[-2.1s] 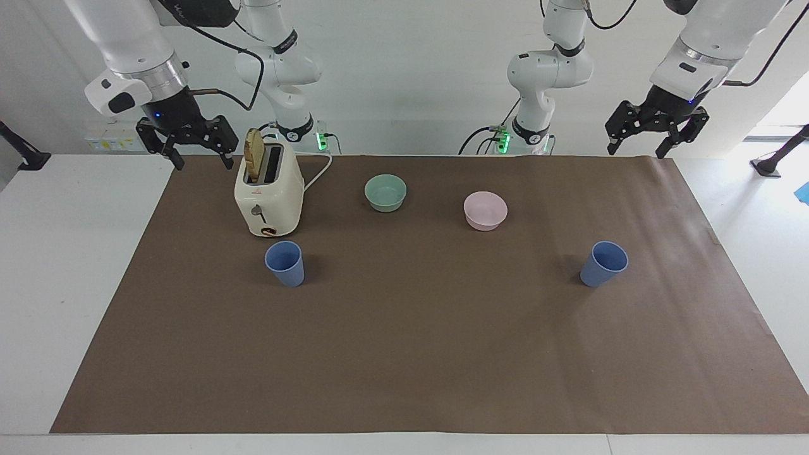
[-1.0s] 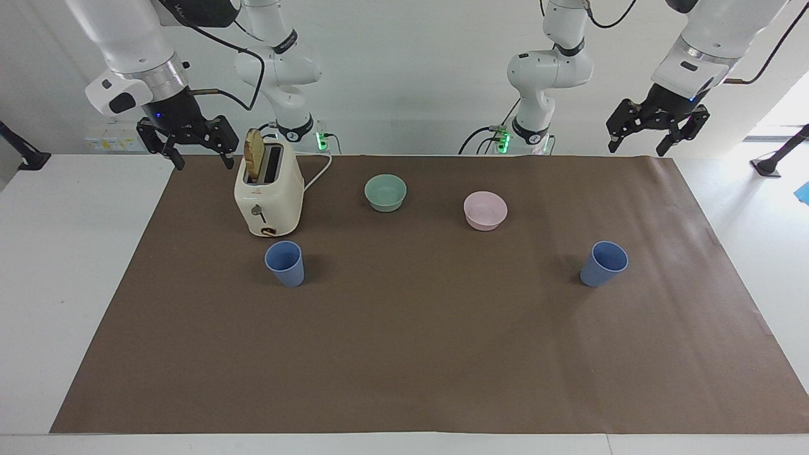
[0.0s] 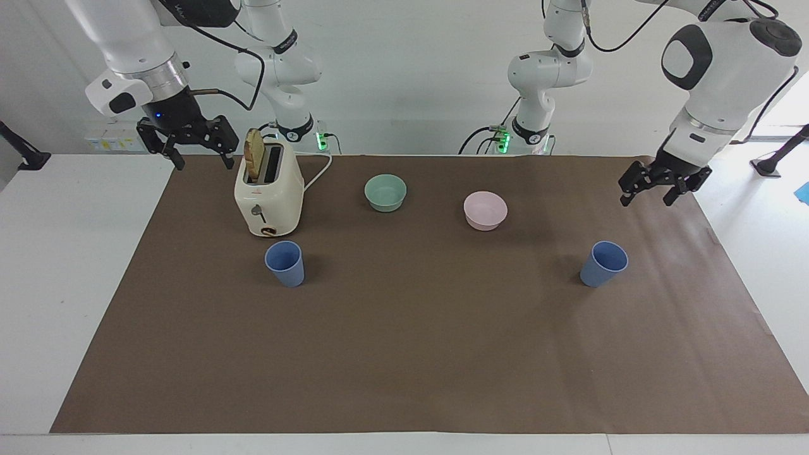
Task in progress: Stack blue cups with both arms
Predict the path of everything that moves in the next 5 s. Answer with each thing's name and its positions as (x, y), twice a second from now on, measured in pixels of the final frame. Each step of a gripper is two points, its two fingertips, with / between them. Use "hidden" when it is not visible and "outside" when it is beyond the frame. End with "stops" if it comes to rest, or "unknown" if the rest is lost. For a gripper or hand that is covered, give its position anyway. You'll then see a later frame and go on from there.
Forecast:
blue plastic cup: (604, 264) (604, 264) (604, 264) (610, 263) (594, 255) (534, 249) (468, 253) (437, 257) stops
robot's left gripper: (649, 225)/(686, 221) (628, 259)/(662, 256) (606, 265)/(637, 261) (621, 266)/(623, 265) (638, 250)/(640, 249) (544, 244)/(546, 244) (465, 255)/(466, 255) (451, 257)/(452, 257) (443, 262)/(451, 261) (470, 249)/(506, 243) (555, 233)/(595, 232)
robot's right gripper: (183, 167)/(229, 166) (183, 167)/(229, 166) (183, 167)/(229, 166) (183, 167)/(229, 166) (183, 167)/(229, 166) (183, 167)/(229, 166) (183, 167)/(229, 166) (183, 167)/(229, 166) (183, 167)/(229, 166) (185, 172)/(230, 170) (206, 222)/(249, 218)

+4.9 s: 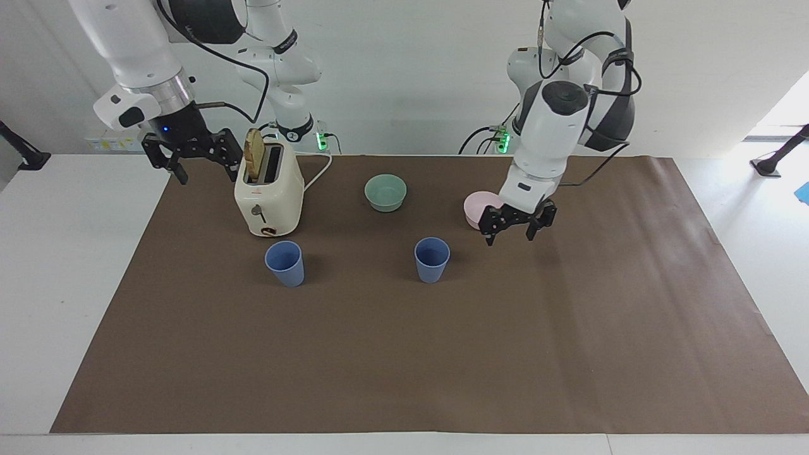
blue plastic cup: (284, 263) (284, 263) (284, 263) (284, 263) (284, 262) (280, 254) (296, 248) (328, 241) (382, 231) (433, 241) (435, 240)
robot's left gripper: (534, 237)/(573, 234) (594, 215)/(636, 216) (604, 176)/(649, 179) (625, 165)/(672, 168) (622, 159)/(668, 162) (621, 157)/(667, 160) stops
robot's right gripper: (199, 209)/(244, 205) (221, 251)/(262, 248) (241, 263)/(279, 260) (249, 265)/(284, 262) (264, 267)/(272, 266) (258, 254)/(260, 253) (302, 241)/(304, 241) (370, 225)/(372, 225) (410, 233)/(412, 233) (413, 241)/(415, 241) (416, 238)/(418, 238)

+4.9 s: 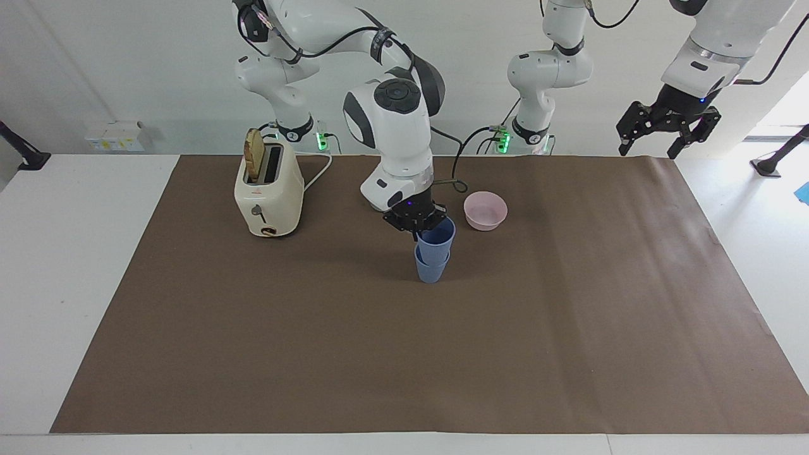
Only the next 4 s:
robot's right gripper: (416, 238)/(418, 238) (416, 238)/(418, 238) (414, 241)/(416, 241) (412, 247)/(420, 247) (402, 246)/(431, 246) (364, 248)/(403, 250) (300, 238)/(343, 238) (251, 207)/(297, 208) (214, 192)/(260, 195)

